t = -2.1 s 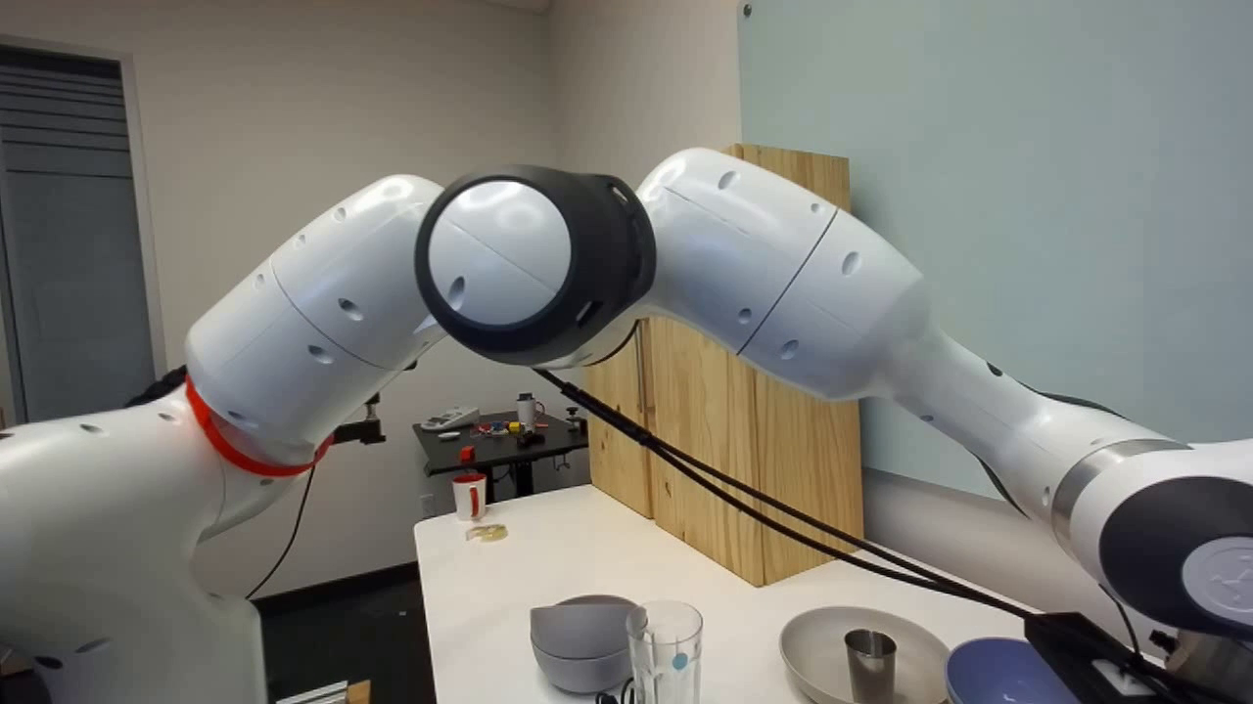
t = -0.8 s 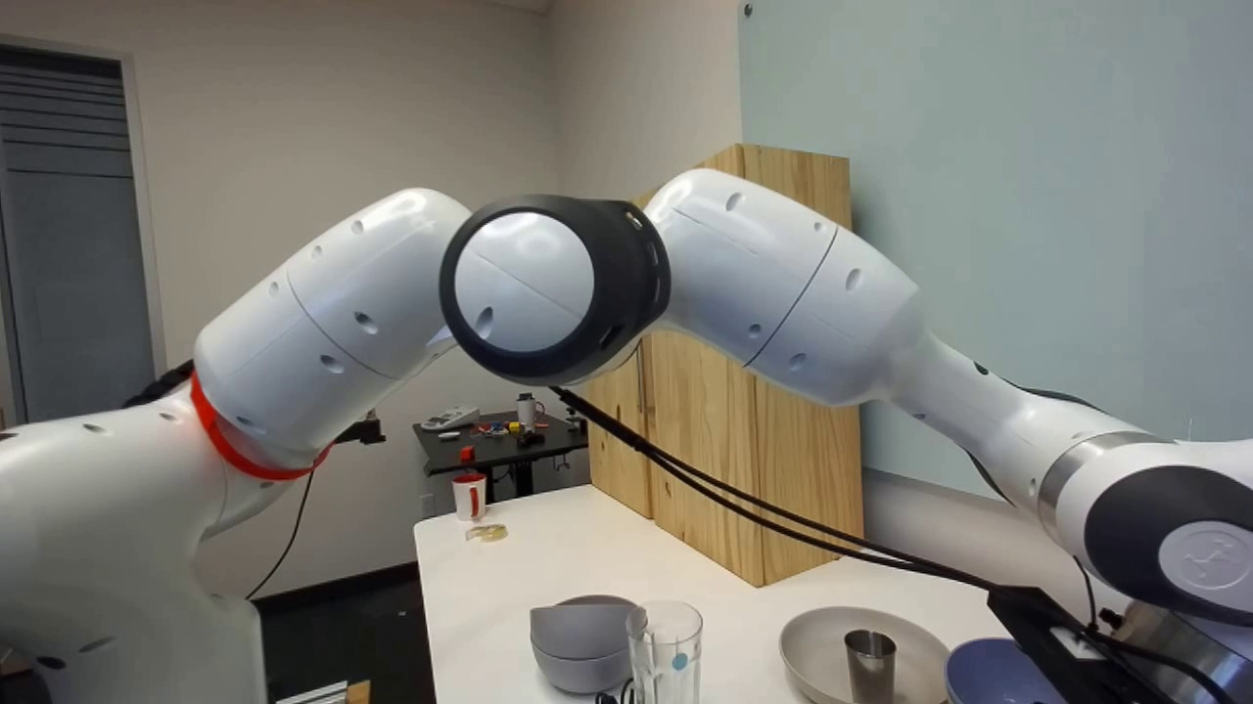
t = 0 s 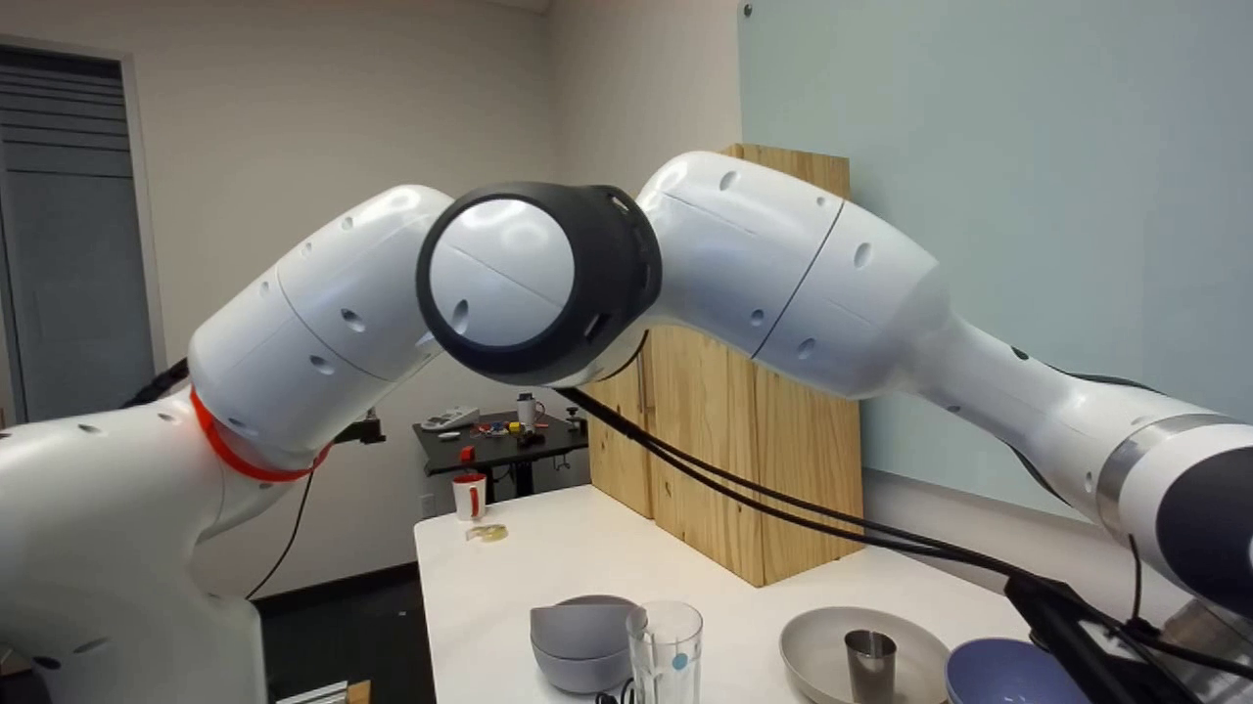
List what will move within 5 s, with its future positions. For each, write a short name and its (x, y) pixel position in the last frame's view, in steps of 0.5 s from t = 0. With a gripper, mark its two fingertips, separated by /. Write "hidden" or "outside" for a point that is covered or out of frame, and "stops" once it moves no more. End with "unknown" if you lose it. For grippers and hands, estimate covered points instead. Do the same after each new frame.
gripper: outside outside outside outside outside outside outside outside outside outside outside/(959, 655)

